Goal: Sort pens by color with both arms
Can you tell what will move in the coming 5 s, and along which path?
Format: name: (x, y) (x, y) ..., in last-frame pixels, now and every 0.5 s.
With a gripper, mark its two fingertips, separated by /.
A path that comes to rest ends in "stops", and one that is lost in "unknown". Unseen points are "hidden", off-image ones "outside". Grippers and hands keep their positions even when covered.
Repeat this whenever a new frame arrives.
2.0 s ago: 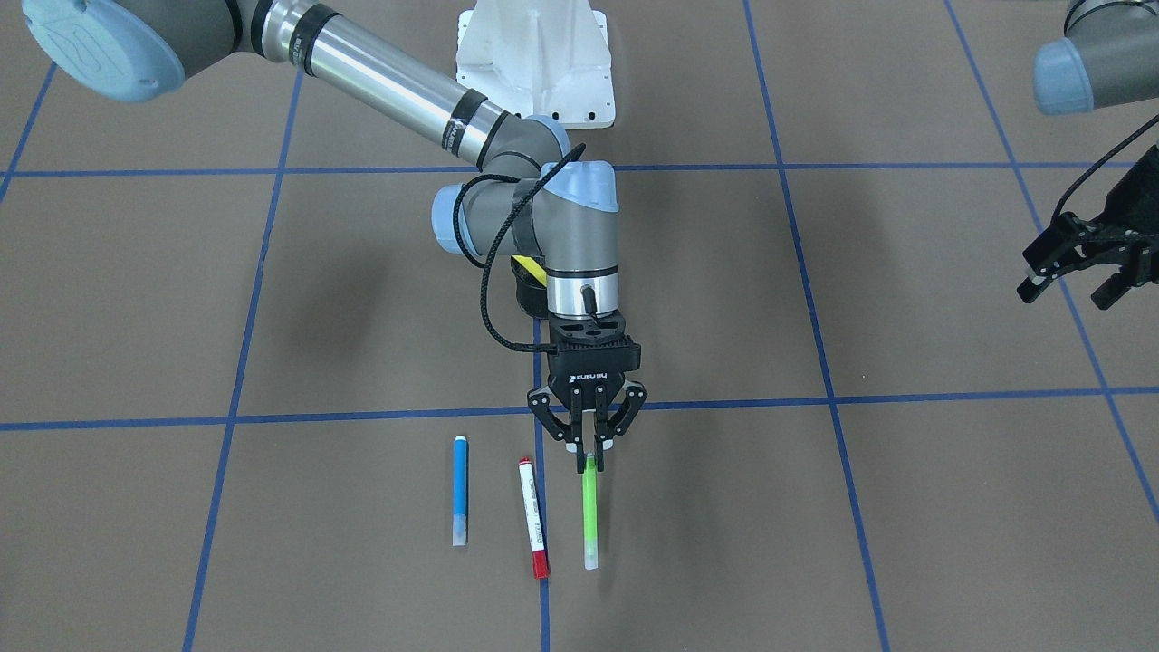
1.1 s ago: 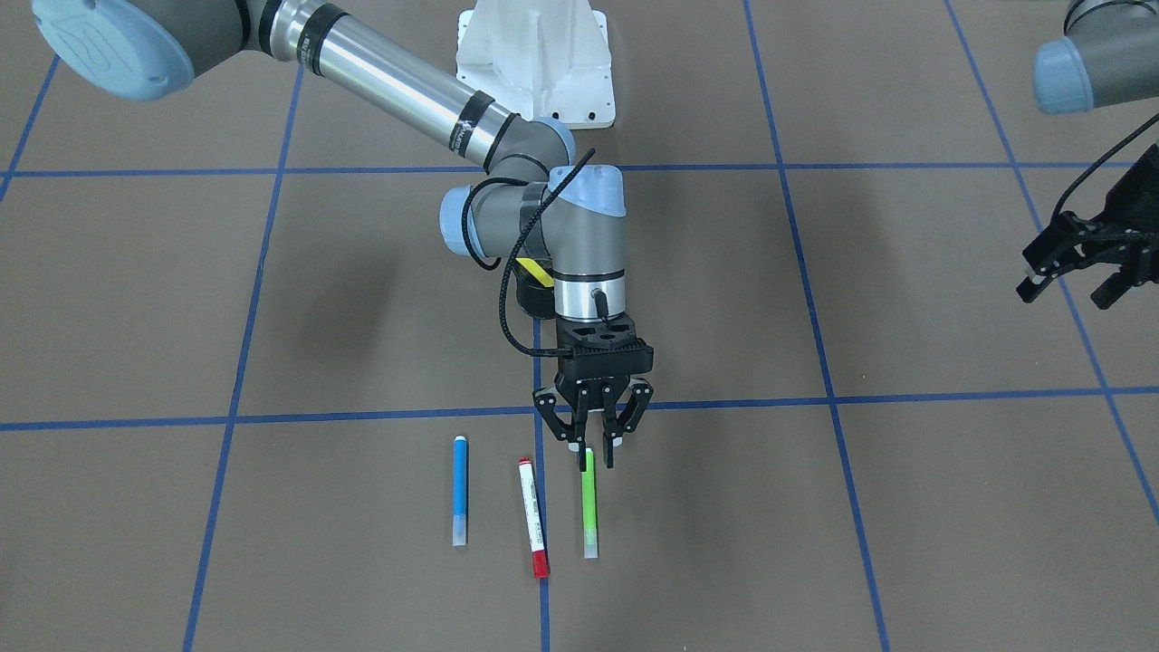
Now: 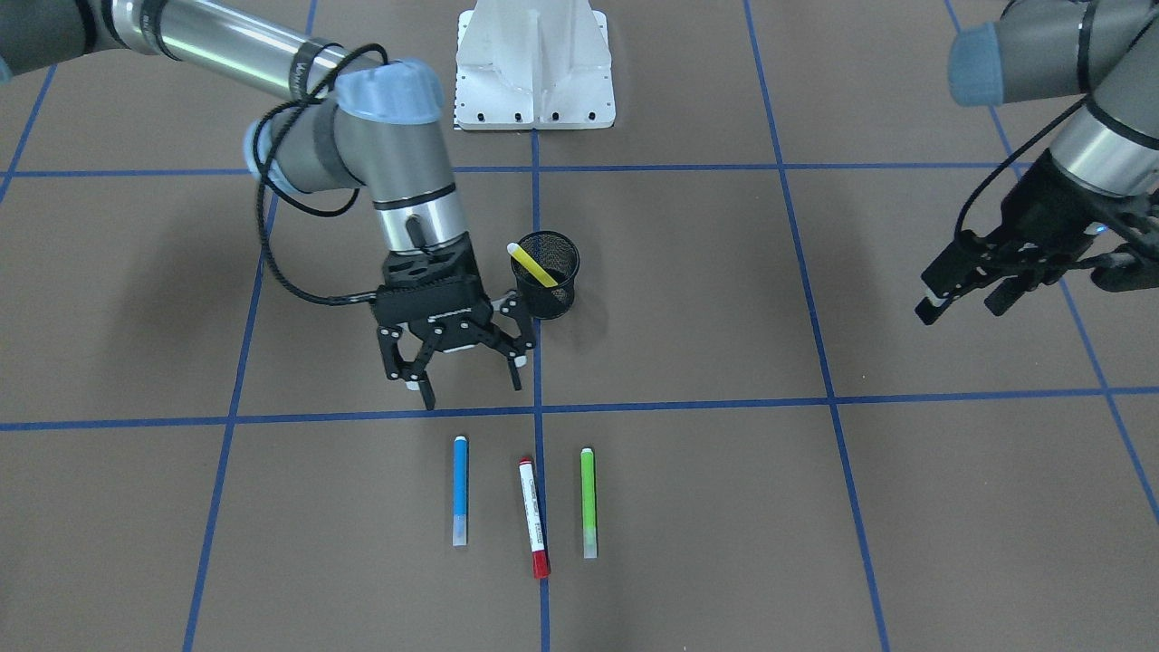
yellow pen: (538, 272) (538, 272) (538, 272) (538, 272) (538, 272) (538, 272) (537, 267) (532, 251) (528, 235) (541, 246) (597, 331)
robot's left gripper: (990, 311)/(926, 319) (804, 271)/(731, 290) (673, 242)/(601, 262) (591, 247)/(523, 279) (550, 249)/(495, 279) (542, 247)/(498, 270) (534, 246)/(507, 260) (527, 249)/(516, 256) (521, 229)/(510, 234) (550, 199)/(536, 204) (608, 302)/(593, 305)
robot's right gripper: (521, 391)/(442, 409) (291, 379)/(211, 392) (157, 383)/(70, 396) (125, 377)/(38, 387) (92, 376)/(4, 387) (83, 375)/outside (84, 377)/outside (85, 380)/outside (85, 392)/outside (85, 393)/outside (75, 392)/outside

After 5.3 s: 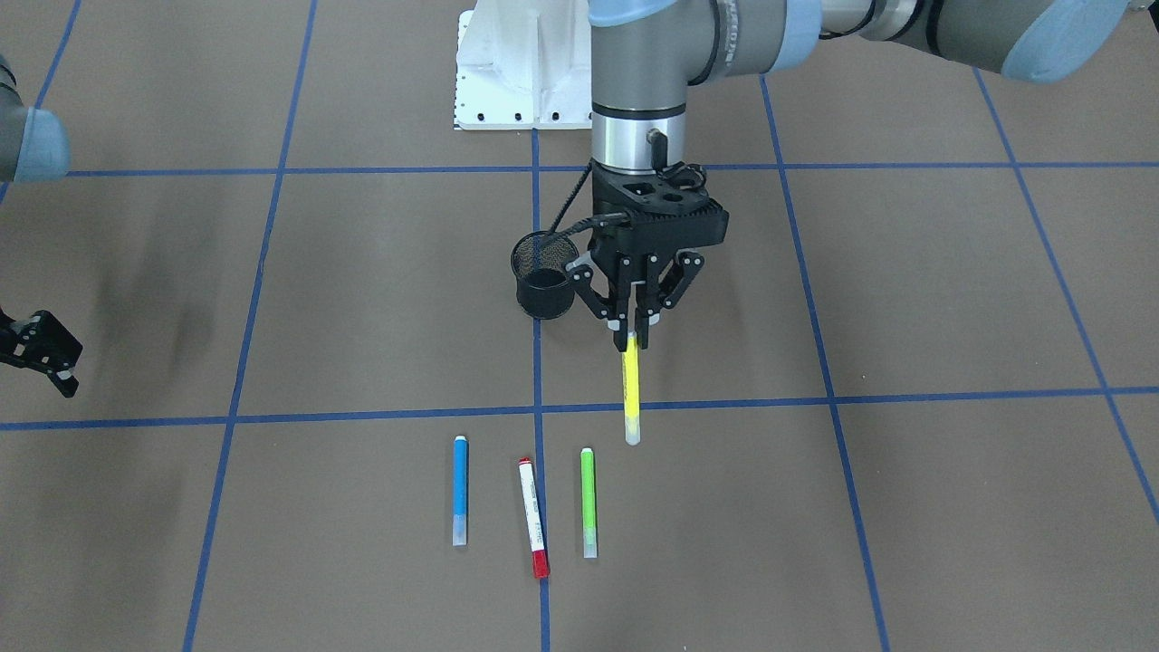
yellow pen: (632, 384) (648, 440) (664, 496) (670, 533) (655, 523) stops
robot's left gripper: (653, 380)/(638, 382) (685, 490)/(671, 491) (689, 500)/(676, 502) (674, 492)/(662, 494) (669, 486)/(652, 488) (682, 473)/(623, 476) (720, 463)/(643, 464) (907, 441)/(821, 438) (1141, 387)/(1052, 375) outside/(1151, 314) outside
robot's right gripper: (70, 392)/outside (67, 386)/outside (65, 386)/outside (65, 386)/outside (64, 386)/outside (65, 387)/outside (53, 395)/outside outside outside outside outside

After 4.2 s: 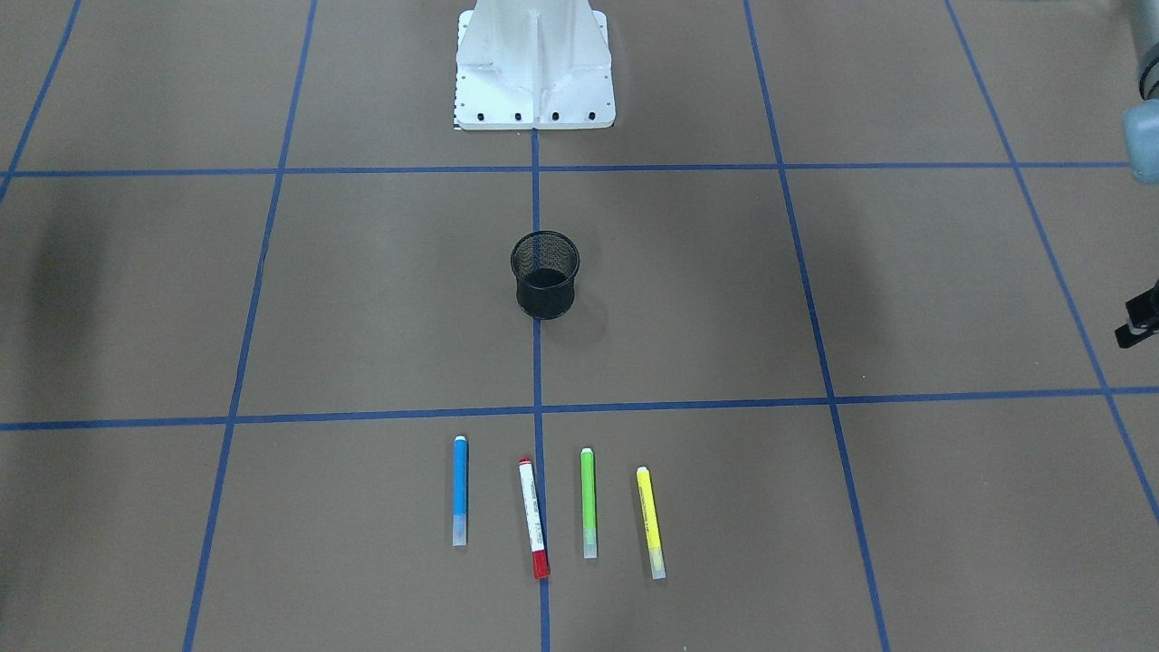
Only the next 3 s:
robot's left gripper: outside/(1117, 343) outside/(1157, 303) outside outside stops

